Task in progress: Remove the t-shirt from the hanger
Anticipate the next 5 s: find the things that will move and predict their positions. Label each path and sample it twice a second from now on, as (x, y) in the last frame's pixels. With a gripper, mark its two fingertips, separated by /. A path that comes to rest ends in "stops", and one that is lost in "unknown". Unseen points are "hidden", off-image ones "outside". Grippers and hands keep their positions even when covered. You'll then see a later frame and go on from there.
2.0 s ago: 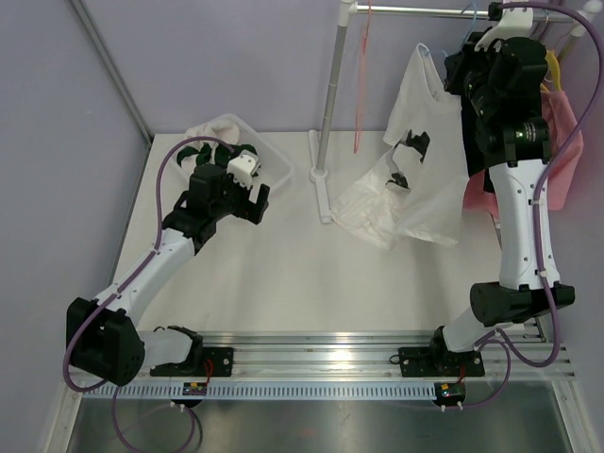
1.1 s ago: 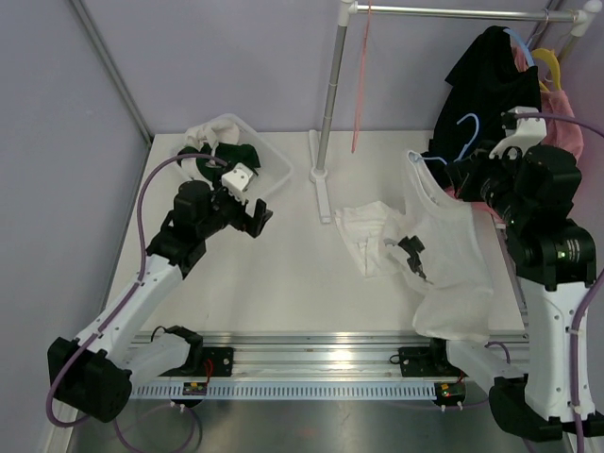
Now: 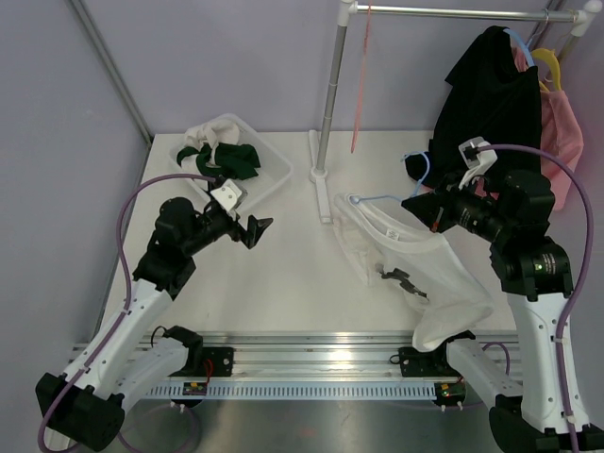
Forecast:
white t-shirt: (422, 268) (399, 261) (385, 259) (378, 259) (374, 258) (371, 258) (370, 258) (373, 260) (377, 261) (379, 262) (373, 256)
blue wire hanger: (404, 208) (369, 203) (345, 204) (334, 209) (327, 213) (323, 214) (323, 214) (328, 214) (335, 215) (339, 211) (335, 197)
robot's left gripper: (248, 192)/(273, 218) (248, 193)/(273, 220) (255, 201)/(277, 231) (258, 203)/(278, 234) (270, 212)/(282, 235) (273, 215)/(282, 231) (279, 225)/(279, 225) (279, 217)/(279, 218) (278, 212)/(279, 212) (279, 214)/(279, 214) (274, 206)/(274, 206)
robot's right gripper: (405, 202)/(405, 201) (358, 205)/(358, 204) (349, 198)/(349, 197) (332, 204)/(332, 204) (326, 210)/(326, 210) (322, 212)/(322, 212) (321, 213)/(321, 212) (324, 211)/(325, 211) (336, 214)/(336, 214) (342, 212)/(343, 212) (345, 195)/(345, 194)

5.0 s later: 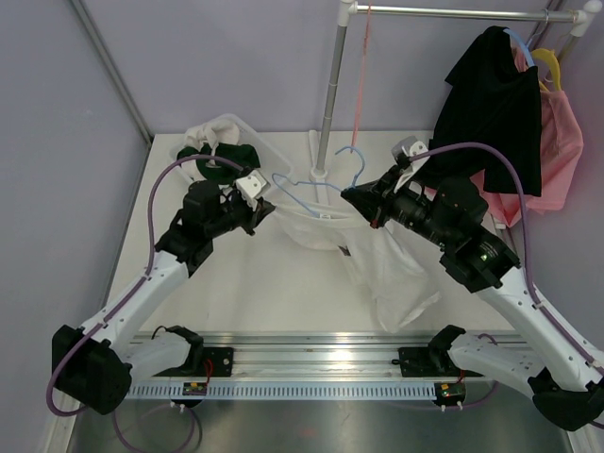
white t-shirt: (373, 255) (357, 247) (356, 256) (353, 259) (336, 257) (292, 253) (301, 258) stops
blue wire hanger: (335, 195) (314, 171) (338, 161) (373, 149) (389, 149) (386, 158) (379, 162) (391, 168) (401, 171) (401, 173) (405, 175)
robot's left gripper: (273, 206)/(273, 206) (272, 214)/(272, 214) (284, 228)/(284, 228) (256, 197)/(256, 197) (243, 194)/(244, 194) (236, 188)/(236, 188) (299, 257)/(299, 258) (297, 250)/(306, 278) (293, 241)/(307, 267) (296, 260)/(306, 288) (287, 239)/(303, 268)
robot's right gripper: (344, 191)/(344, 191) (329, 163)/(330, 163) (316, 150)/(316, 150) (392, 171)/(392, 171) (406, 165)/(407, 164) (399, 167)/(400, 167) (388, 170)/(389, 170) (409, 172)/(409, 172) (415, 176)/(415, 176) (409, 176)/(410, 175) (419, 179)/(419, 179)

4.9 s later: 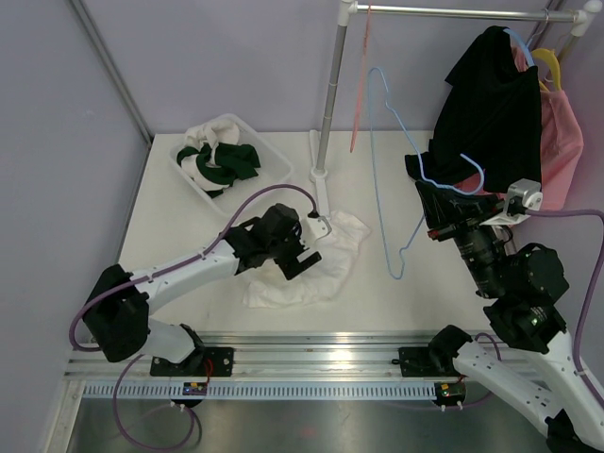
white t-shirt: (304, 260) (304, 260) (304, 260) (306, 260) (294, 243) (258, 199) (234, 160) (235, 166) stops
blue wire hanger: (405, 176) (402, 172) (400, 173) (404, 177) (405, 177) (408, 177) (408, 176) (410, 176) (409, 176) (408, 176) (418, 176)
robot's left gripper: (287, 238)/(303, 267) (282, 251)/(297, 280) (286, 268)/(298, 296) (295, 277)/(296, 278) (266, 231)/(267, 232) (224, 159)/(226, 160) (194, 99)/(196, 99) (210, 117)/(211, 117) (225, 159)/(226, 159) (222, 161)/(232, 163) (203, 135)/(234, 141)
robot's right gripper: (418, 179)/(419, 179) (415, 176)/(416, 175) (413, 177)/(414, 176) (418, 180)/(419, 180) (419, 180)/(419, 180) (421, 179)/(422, 179) (420, 178)/(421, 178) (422, 178)/(423, 178) (421, 178)/(422, 177) (420, 177)/(421, 177) (431, 176)/(431, 176)

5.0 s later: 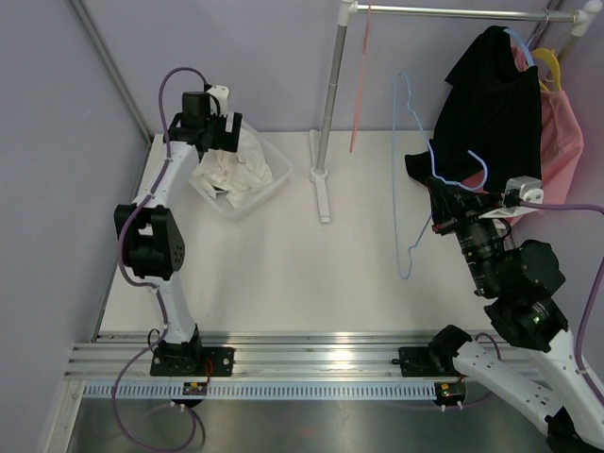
blue wire hanger: (419, 176) (404, 154) (402, 111) (395, 88) (389, 72) (383, 65) (380, 65) (384, 67) (388, 69) (394, 72) (393, 74)
robot's left gripper: (203, 136)/(234, 142) (211, 156)/(241, 163) (232, 186)/(261, 200) (234, 183)/(263, 198) (237, 187)/(265, 202) stops
robot's right gripper: (429, 177)/(430, 177) (414, 145)/(415, 145) (399, 94)/(400, 94) (397, 69)/(398, 69) (391, 49)/(392, 49) (388, 32)/(389, 32) (385, 36)/(385, 36) (387, 42)/(387, 42) (387, 48)/(388, 48) (385, 51)/(390, 52) (380, 52)/(402, 53)

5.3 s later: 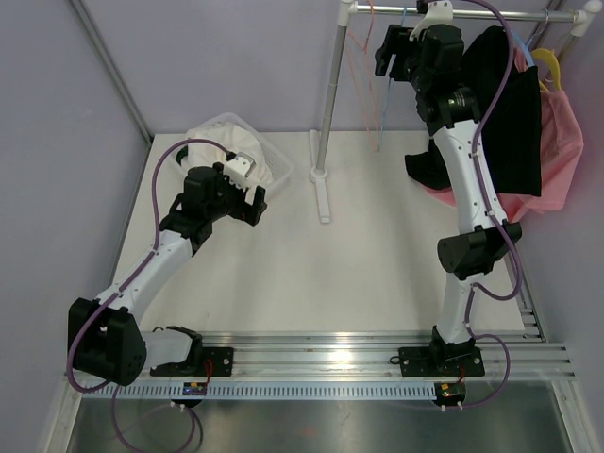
black t-shirt: (483, 119) (483, 119) (483, 119) (483, 119) (483, 119) (483, 119) (483, 119) (483, 119) (483, 120) (476, 121) (459, 120)
thick blue plastic hanger: (522, 51) (522, 51) (522, 51) (522, 51) (522, 51) (522, 51) (522, 51) (522, 51) (522, 51) (512, 50) (478, 49)
robot's right gripper: (376, 54)/(406, 55) (383, 64)/(422, 64) (421, 66)/(465, 70) (461, 74)/(514, 81) (497, 73)/(551, 86) (527, 82)/(570, 96) (523, 80)/(558, 91) (522, 76)/(548, 84) (517, 76)/(531, 80) (514, 77)/(521, 79) (471, 72)/(477, 72)

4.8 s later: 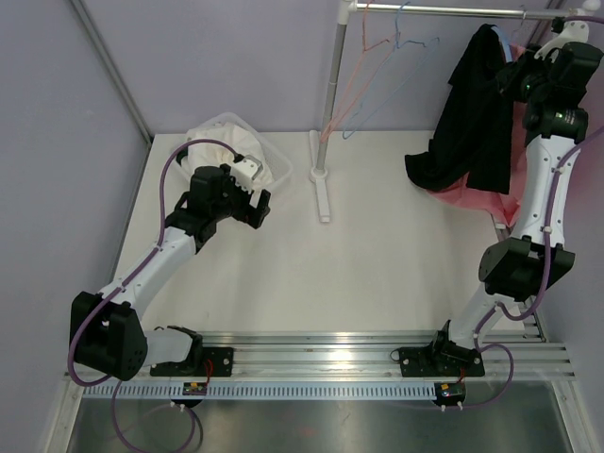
black t-shirt: (471, 122) (448, 118) (444, 117) (442, 117) stops
thick blue plastic hanger: (504, 49) (457, 49) stops
pink t-shirt: (524, 147) (524, 147) (523, 146) (518, 144) (511, 140) (510, 139) (510, 139) (508, 137) stops
robot's right gripper: (498, 74)/(503, 75) (458, 76)/(465, 76) (450, 83)/(488, 82) (466, 83)/(508, 85) (513, 78)/(556, 91) (539, 84)/(580, 102) (547, 89)/(587, 108) (547, 92)/(586, 111) (552, 94)/(570, 102) (539, 93)/(555, 100) (540, 94)/(544, 96)

